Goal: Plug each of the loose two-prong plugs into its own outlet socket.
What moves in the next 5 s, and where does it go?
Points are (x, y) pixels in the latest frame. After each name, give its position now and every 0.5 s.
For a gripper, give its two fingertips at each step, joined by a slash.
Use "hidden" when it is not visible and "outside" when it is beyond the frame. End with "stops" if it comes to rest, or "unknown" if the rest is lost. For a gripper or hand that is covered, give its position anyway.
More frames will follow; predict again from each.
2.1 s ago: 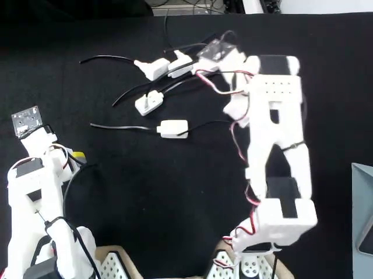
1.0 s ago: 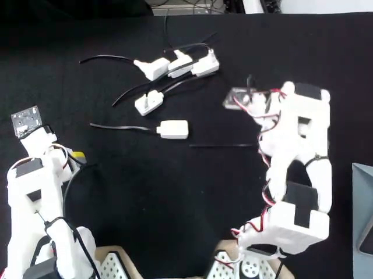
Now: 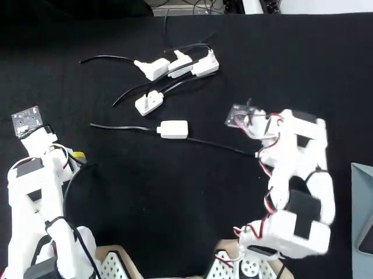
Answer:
white two-prong plug with black cord: (262, 152) (262, 152) (262, 152) (272, 159) (263, 159) (223, 133) (220, 132) (222, 137) (224, 141) stops
right gripper: (270, 161)/(279, 146) (279, 163)/(289, 149) (265, 160)/(271, 149) (273, 167)/(281, 158) (263, 167)/(272, 160) (222, 141)/(231, 135) (220, 140)/(228, 134) (221, 145)/(230, 138) (222, 149)/(232, 143) (223, 151)/(234, 144) (224, 151)/(236, 143)

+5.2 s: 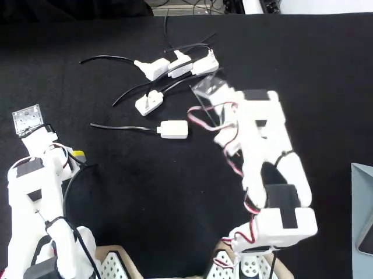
white two-prong plug with black cord: (224, 143) (224, 143) (224, 145) (226, 148) (228, 151) (229, 151) (230, 152) (230, 152) (229, 152) (227, 154) (225, 159)
right gripper: (224, 151)/(237, 142) (221, 153)/(235, 145) (223, 153)/(233, 146) (223, 157)/(235, 148) (222, 160)/(236, 150) (226, 159)/(239, 150) (230, 158)/(242, 149) (231, 157)/(245, 150) (228, 160)/(238, 152) (225, 161)/(235, 155) (225, 165)/(234, 160)

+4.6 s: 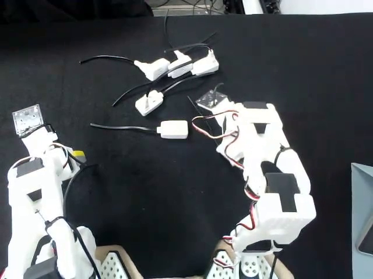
white two-prong plug with black cord: (226, 155) (225, 160) (222, 162) (219, 162) (217, 153) (193, 149) (161, 148) (157, 149) (179, 144) (216, 134) (229, 130)
left gripper: (79, 156)/(85, 155) (79, 156)/(85, 155) (79, 156)/(85, 155) (80, 156)/(86, 155) (81, 155)/(87, 154) (82, 139)/(104, 140) (91, 124)/(133, 130) (129, 145)/(162, 159) (125, 144)/(155, 157) (130, 132)/(154, 147) (157, 120)/(171, 142)
right gripper: (225, 162)/(234, 155) (224, 166)/(234, 161) (221, 168)/(230, 163) (218, 169)/(227, 163) (216, 160)/(225, 154) (191, 155)/(200, 149) (158, 154)/(166, 148) (151, 156)/(159, 149) (170, 150)/(178, 144) (205, 137)/(215, 133) (217, 130)/(227, 128)

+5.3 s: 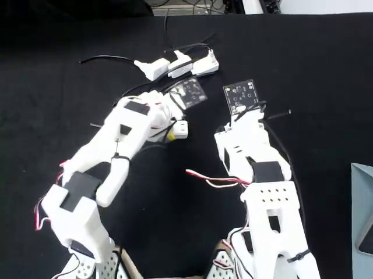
white two-prong plug with black cord: (230, 129) (229, 131) (214, 130) (188, 130) (174, 132) (176, 130) (174, 126) (179, 126) (173, 125) (173, 128) (177, 132)
white outlet socket with black cord: (167, 129) (166, 129) (162, 146) (161, 146) (161, 146) (161, 146) (161, 146) (161, 144) (159, 147) (159, 150) (159, 152)
left gripper: (160, 119)/(173, 138) (162, 128)/(170, 142) (153, 141)/(171, 159) (128, 158)/(140, 165) (126, 162)/(134, 164) stops
right gripper: (218, 129)/(228, 127) (217, 131)/(227, 129) (203, 128)/(213, 126) (175, 130)/(186, 127) (163, 133)/(173, 130) (165, 131)/(175, 128) (164, 128)/(174, 126) (169, 128)/(180, 126) (164, 130)/(175, 127) (165, 133)/(176, 130) (168, 137)/(179, 134)

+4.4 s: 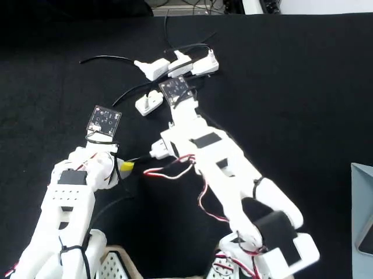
white two-prong plug with black cord: (172, 127) (176, 131) (179, 136) (174, 141) (170, 145) (169, 156) (181, 145) (183, 140) (183, 139) (181, 139) (179, 140)
white outlet socket with black cord: (159, 149) (159, 152) (160, 154) (160, 154) (160, 154) (160, 154) (160, 154) (160, 155) (159, 156) stops
left gripper: (126, 161)/(134, 163) (126, 161)/(134, 163) (125, 157)/(136, 160) (116, 138)/(144, 143) (108, 119)/(153, 126) (130, 132)/(167, 147) (111, 138)/(149, 144) stops
right gripper: (165, 133)/(175, 130) (168, 136)/(178, 133) (168, 140)/(179, 137) (163, 144)/(173, 140) (157, 149)/(167, 144) (157, 163)/(167, 156) (169, 148)/(179, 144) (172, 144)/(182, 140) (172, 142)/(183, 139) (171, 143)/(181, 140) (169, 144)/(180, 141)

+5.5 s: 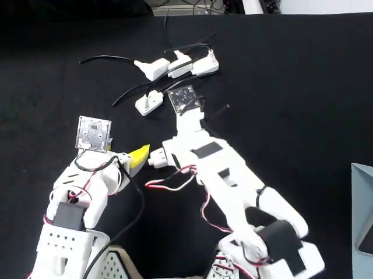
white two-prong plug with black cord: (178, 138) (177, 138) (169, 125) (171, 119) stops
white outlet socket with black cord: (157, 158) (157, 158) (154, 146) (154, 138) stops
left gripper: (112, 138)/(150, 145) (112, 138)/(150, 145) (112, 138)/(149, 145) (110, 138)/(146, 143) (102, 137)/(130, 139) (106, 151)/(122, 152) (109, 164)/(116, 165) (110, 176)/(116, 177) (111, 179)/(117, 180) stops
right gripper: (169, 143)/(180, 140) (167, 142)/(178, 139) (161, 130)/(173, 126) (162, 124)/(178, 119) (174, 133)/(192, 126) (188, 148)/(205, 145) (199, 165)/(214, 165) (203, 187)/(211, 185) (203, 192)/(211, 189) stops

